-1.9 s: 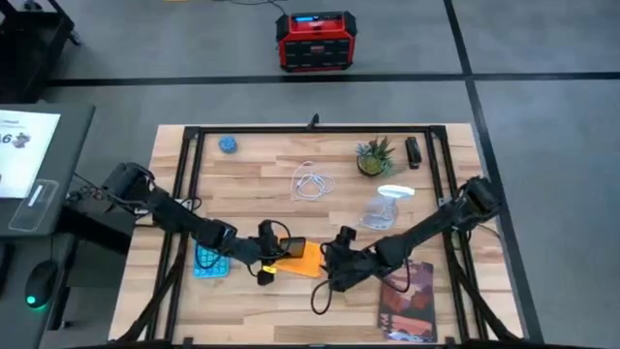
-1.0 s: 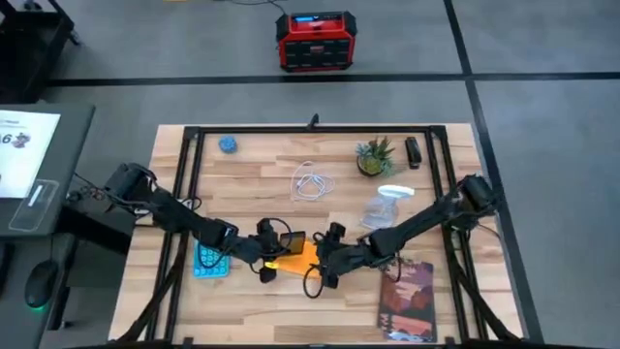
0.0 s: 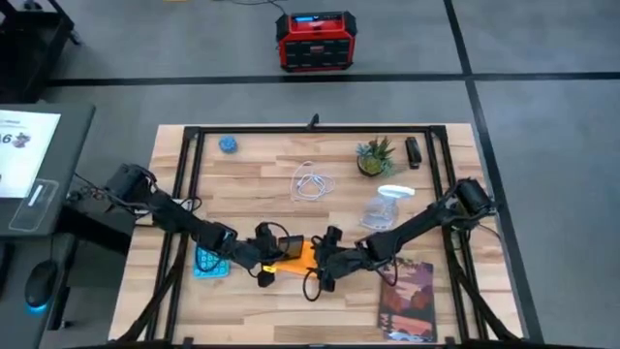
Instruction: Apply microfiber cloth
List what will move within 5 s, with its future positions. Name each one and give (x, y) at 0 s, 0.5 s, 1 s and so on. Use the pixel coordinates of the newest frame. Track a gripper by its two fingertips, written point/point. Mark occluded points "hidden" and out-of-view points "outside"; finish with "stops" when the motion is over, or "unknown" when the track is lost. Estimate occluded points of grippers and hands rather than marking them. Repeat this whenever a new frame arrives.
black smartphone: (289, 248) (289, 248) (289, 247) (290, 247) (294, 247) (290, 243) (281, 235) (272, 228) stops
orange microfiber cloth: (297, 257) (297, 257) (297, 257) (298, 257) (298, 257) (297, 256) (295, 255) (292, 254) (296, 249) (302, 241) (287, 240)
left gripper: (290, 252)/(289, 259) (290, 253)/(289, 260) (290, 253)/(289, 260) (290, 253)/(289, 259) (293, 252)/(293, 258) (290, 247)/(290, 253) (283, 241)/(283, 246) (275, 234)/(276, 239) stops
right gripper: (308, 267)/(308, 270) (308, 264)/(308, 271) (307, 256)/(307, 273) (304, 254)/(304, 273) (306, 255)/(305, 275) (305, 256)/(304, 273) (303, 257)/(302, 268) (300, 257)/(300, 264) (304, 253)/(303, 257) (312, 245)/(310, 249) (302, 238)/(301, 245)

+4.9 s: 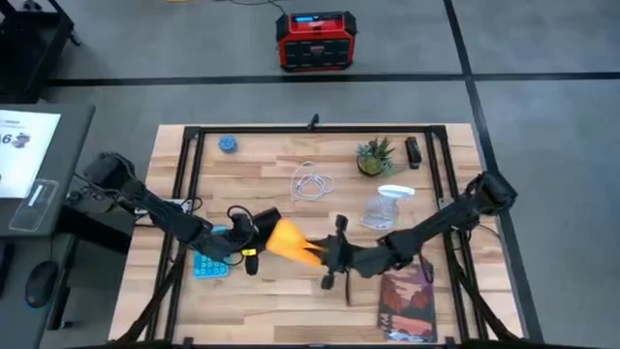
black smartphone: (265, 226) (276, 227) (279, 224) (279, 224) (280, 224) (279, 223) (277, 222) (279, 223) (277, 227) (282, 237) (281, 238)
orange microfiber cloth: (291, 242) (273, 230) (279, 235) (278, 234) (277, 234) (274, 232) (275, 223) (274, 230) (273, 236) (294, 200) (282, 214)
left gripper: (272, 232)/(273, 237) (281, 238)/(281, 242) (283, 233)/(284, 238) (283, 233)/(284, 238) (284, 233)/(285, 238) (284, 233)/(285, 238) (284, 232)/(285, 237) (285, 232)/(286, 237) (283, 235)/(284, 239) (285, 244)/(285, 249) (285, 242)/(285, 247)
right gripper: (306, 241)/(304, 248) (288, 227)/(287, 234) (292, 232)/(290, 240) (290, 232)/(289, 240) (289, 232)/(288, 240) (285, 229)/(284, 239) (285, 219)/(284, 228) (286, 225)/(285, 233) (285, 232)/(284, 240) (309, 206)/(305, 213) (296, 216)/(294, 224)

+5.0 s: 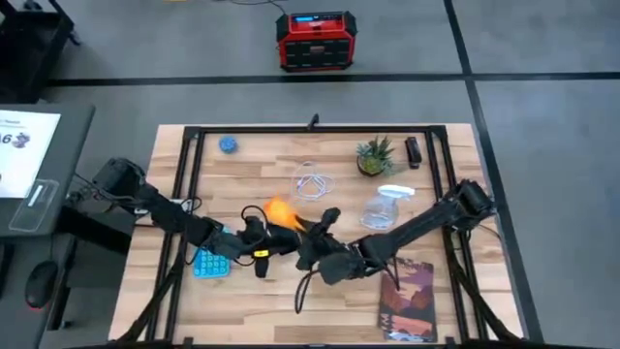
black smartphone: (281, 238) (281, 229) (284, 227) (291, 226) (289, 221) (288, 217) (287, 213) (286, 211) (286, 212) (287, 215) (287, 217)
orange microfiber cloth: (282, 214) (276, 228) (281, 235) (304, 239) (307, 229) (310, 218) (310, 209) (293, 242) (305, 230) (312, 215) (282, 226)
left gripper: (285, 242)/(285, 247) (286, 238)/(287, 242) (287, 236)/(288, 240) (290, 236)/(291, 240) (290, 232)/(292, 236) (291, 227)/(293, 232) (291, 223)/(293, 228) (290, 221)/(292, 226) (290, 223)/(292, 227) (291, 226)/(293, 231) (291, 228)/(293, 233)
right gripper: (296, 216)/(294, 224) (288, 233)/(286, 238) (294, 234)/(293, 239) (316, 236)/(312, 241) (319, 225)/(315, 231) (321, 215)/(318, 220) (325, 215)/(320, 221) (305, 238)/(303, 246) (317, 222)/(314, 228) (323, 224)/(319, 231) (288, 232)/(287, 239)

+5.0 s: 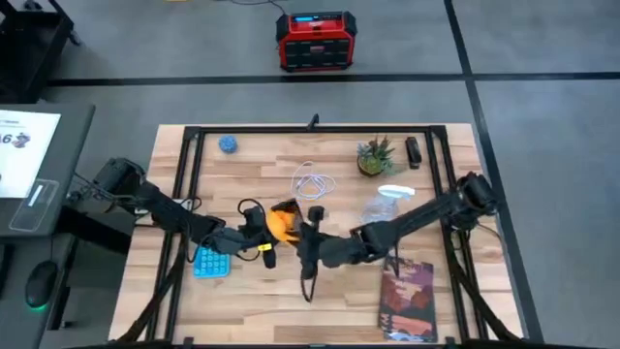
orange microfiber cloth: (282, 226) (294, 221) (283, 208) (284, 208) (285, 209) (292, 216) (301, 226) (299, 233) (311, 221) (309, 216) (287, 222)
right gripper: (288, 232)/(287, 239) (306, 217)/(304, 224) (295, 206)/(292, 213) (298, 206)/(295, 214) (300, 207)/(297, 215) (307, 214)/(304, 221) (316, 225)/(313, 232) (305, 237)/(302, 241) (321, 220)/(318, 225) (325, 218)/(321, 224) (301, 222)/(299, 229)

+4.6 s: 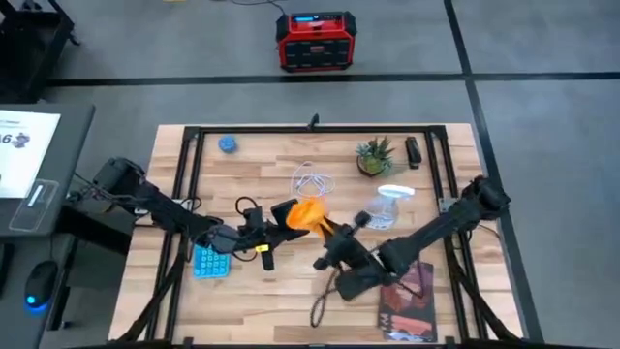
black smartphone: (290, 219) (288, 221) (287, 218) (288, 221) (288, 222) (288, 223) (289, 226) (289, 227) (289, 228) (287, 233) (284, 241)
orange microfiber cloth: (308, 215) (281, 224) (283, 225) (283, 231) (282, 230) (281, 229) (309, 239) (311, 251) (313, 262) (318, 267) (324, 267)
left gripper: (290, 230)/(291, 235) (290, 232)/(291, 237) (290, 230)/(291, 234) (290, 231)/(291, 236) (291, 232)/(292, 237) (292, 233)/(293, 238) (292, 235)/(293, 239) (292, 235)/(293, 240) (292, 236)/(293, 241) (290, 241)/(290, 246) (285, 248)/(285, 254)
right gripper: (325, 218)/(321, 225) (295, 223)/(293, 231) (298, 220)/(296, 228) (298, 227)/(296, 235) (296, 228)/(294, 236) (294, 229)/(292, 237) (323, 235)/(320, 240) (322, 246)/(320, 252) (322, 258)/(320, 264) (320, 256)/(319, 264) (317, 246)/(316, 258)

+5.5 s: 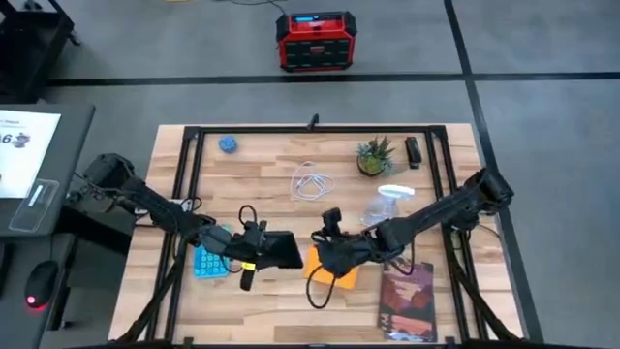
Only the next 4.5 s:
black smartphone: (281, 249) (278, 264) (277, 274) (280, 273) (284, 277) (289, 281) (297, 271) (300, 255) stops
left gripper: (281, 256)/(280, 262) (276, 270)/(274, 275) (274, 279)/(271, 283) (276, 279)/(273, 285) (278, 274)/(274, 283) (280, 270)/(275, 282) (285, 247)/(281, 263) (301, 237)/(299, 253) (321, 236)/(319, 253) (322, 239)/(321, 248)
right gripper: (314, 236)/(313, 251) (292, 231)/(301, 242) (284, 249)/(288, 252) (284, 255)/(287, 261) (287, 263)/(291, 268) (290, 270)/(294, 275) (299, 261)/(302, 267) (301, 249)/(303, 254) (298, 247)/(299, 252) (295, 247)/(296, 252)

